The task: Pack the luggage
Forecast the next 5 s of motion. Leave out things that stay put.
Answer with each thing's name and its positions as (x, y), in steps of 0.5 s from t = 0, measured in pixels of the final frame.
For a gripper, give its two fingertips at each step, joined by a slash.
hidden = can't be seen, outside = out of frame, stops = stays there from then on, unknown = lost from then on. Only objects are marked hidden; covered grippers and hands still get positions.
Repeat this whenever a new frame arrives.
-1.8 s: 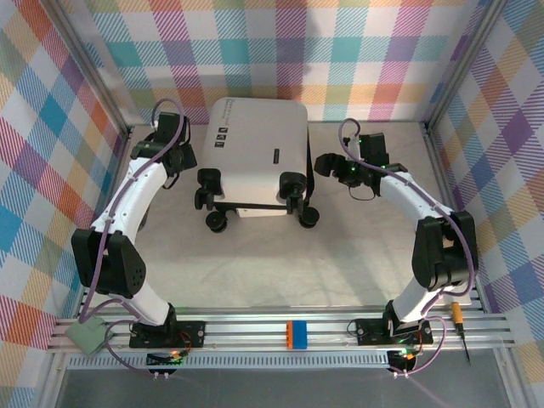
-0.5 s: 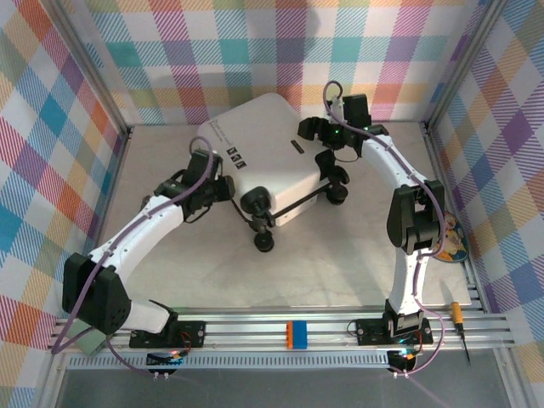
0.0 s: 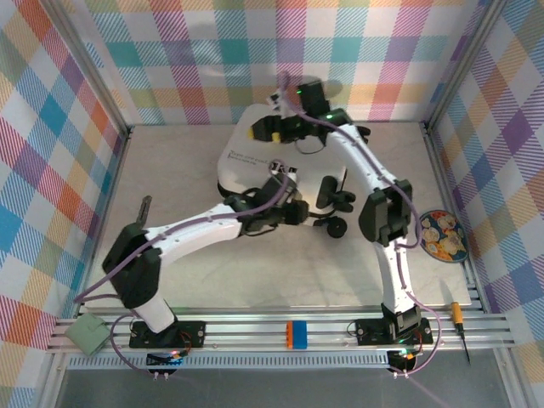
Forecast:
white hard-shell suitcase with black wheels: (287, 163) (288, 163) (288, 163) (287, 163) (285, 164) (280, 166) (274, 167) stops
left gripper: (311, 216)/(309, 207) (286, 184)/(284, 173) (264, 158)/(263, 147) (249, 146)/(249, 135) (246, 156)/(245, 145) (244, 165)/(242, 154) (241, 170)/(239, 159) (246, 167)/(246, 156) (238, 155)/(236, 142) (253, 161)/(252, 148) (263, 165)/(262, 152)
right gripper: (249, 137)/(251, 127) (306, 121)/(308, 109) (319, 142)/(321, 131) (326, 150)/(329, 139) (322, 140)/(324, 130) (312, 134)/(315, 123) (303, 130)/(306, 119) (301, 133)/(302, 122) (310, 192)/(310, 181) (308, 201)/(313, 194) (308, 206)/(316, 202)

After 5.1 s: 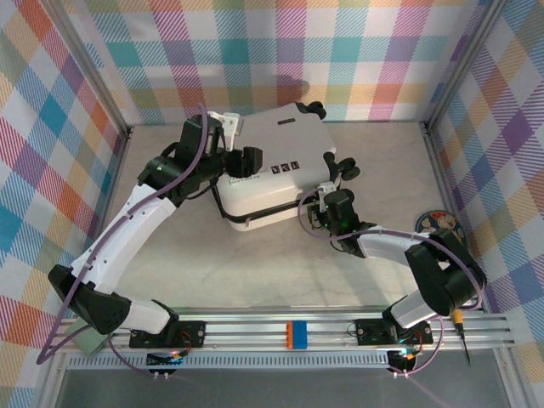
white hard-shell suitcase with black wheels: (275, 167) (275, 167) (264, 171) (263, 172) (262, 172) (261, 172) (256, 171) (249, 170) (244, 169) (241, 168) (238, 167)
left gripper: (263, 165)/(262, 152) (281, 170)/(280, 157) (344, 165)/(346, 153) (366, 181)/(369, 170) (369, 191)/(371, 179) (361, 188)/(363, 177) (355, 186)/(357, 175) (347, 185)/(348, 174) (341, 183)/(342, 172) (337, 182)/(338, 171) (333, 180)/(334, 169)
right gripper: (309, 207)/(317, 202) (311, 209)/(319, 205) (296, 225)/(303, 220) (293, 228)/(301, 223) (298, 227)/(306, 223) (310, 225)/(317, 221) (314, 223)/(321, 219) (306, 224)/(314, 219) (297, 228)/(304, 221) (286, 225)/(293, 217) (282, 220)/(290, 214)

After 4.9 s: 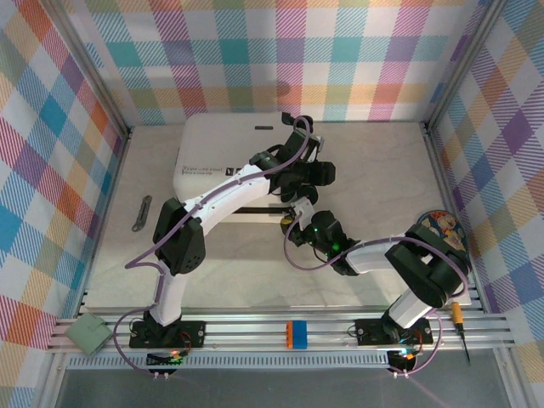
right gripper: (281, 221)/(289, 214) (285, 217)/(292, 212) (281, 218)/(289, 213) (278, 220)/(286, 214) (279, 216)/(286, 211) (274, 219)/(282, 212) (270, 221)/(278, 214) (266, 223)/(275, 214) (272, 218)/(279, 211) (278, 218)/(285, 213) (275, 224)/(283, 216)

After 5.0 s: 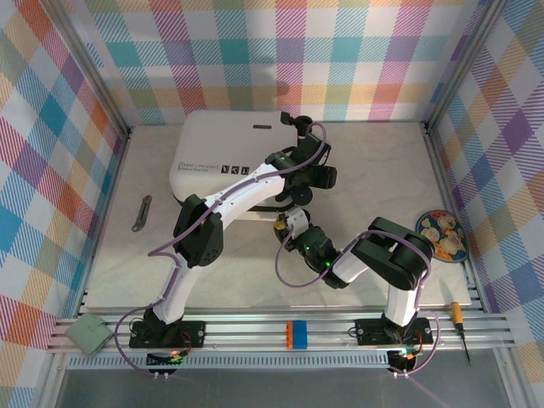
left gripper: (332, 184)/(335, 173) (329, 184)/(332, 173) (329, 184)/(332, 173) (329, 184)/(332, 173) (330, 184)/(332, 173) (330, 184)/(332, 173) (330, 184)/(332, 173) (309, 180)/(311, 168) (284, 174)/(284, 163) (258, 169)/(257, 157) (243, 178)/(240, 167)
right gripper: (275, 224)/(283, 216) (269, 222)/(277, 214) (263, 234)/(277, 219) (257, 227)/(273, 214) (261, 220)/(273, 211) (267, 214)/(275, 208) (270, 213)/(277, 207) (272, 209)/(279, 204) (275, 204)/(282, 199) (277, 199)/(284, 194) (278, 207)/(286, 199)

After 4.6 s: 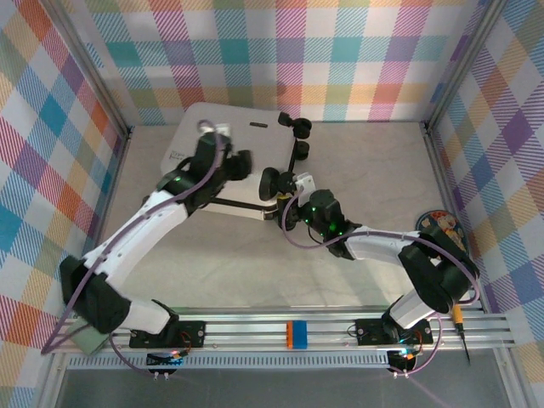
white hard-shell suitcase with black wheels: (230, 161) (233, 158) (237, 155) stops
left gripper: (253, 168)/(252, 156) (240, 181)/(237, 169) (226, 193)/(223, 183) (221, 197)/(217, 187) (222, 196)/(218, 185) (223, 194)/(218, 184) (221, 193)/(217, 183) (221, 193)/(217, 183) (221, 193)/(217, 183) (219, 194)/(215, 183) (231, 192)/(228, 181)
right gripper: (278, 198)/(285, 193) (278, 209)/(286, 200) (277, 219)/(287, 208) (275, 218)/(285, 207) (272, 210)/(282, 200) (268, 201)/(279, 193) (279, 204)/(286, 195) (278, 202)/(286, 195) (280, 200)/(287, 194) (282, 199)/(288, 194) (287, 197)/(293, 192)

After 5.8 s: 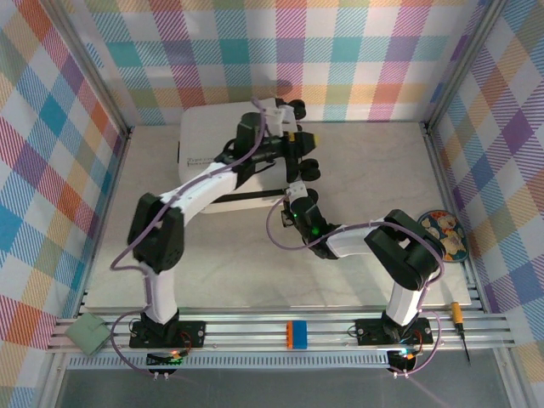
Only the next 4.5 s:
white hard-shell suitcase with black wheels: (241, 157) (241, 157) (235, 158) (229, 159) (222, 160) (215, 161) (209, 162) (204, 162) stops
left gripper: (317, 146)/(316, 137) (344, 157)/(345, 147) (332, 165)/(334, 155) (321, 172)/(323, 162) (309, 179)/(312, 168) (301, 180)/(303, 170) (292, 182)/(294, 172) (283, 184)/(284, 173) (279, 190)/(279, 179) (258, 220)/(258, 210)
right gripper: (285, 202)/(291, 197) (286, 204)/(292, 199) (284, 206)/(289, 200) (282, 207)/(287, 201) (281, 208)/(286, 202) (281, 205)/(286, 199) (281, 203)/(285, 198) (277, 199)/(280, 193) (282, 190)/(287, 183) (302, 189)/(309, 179)

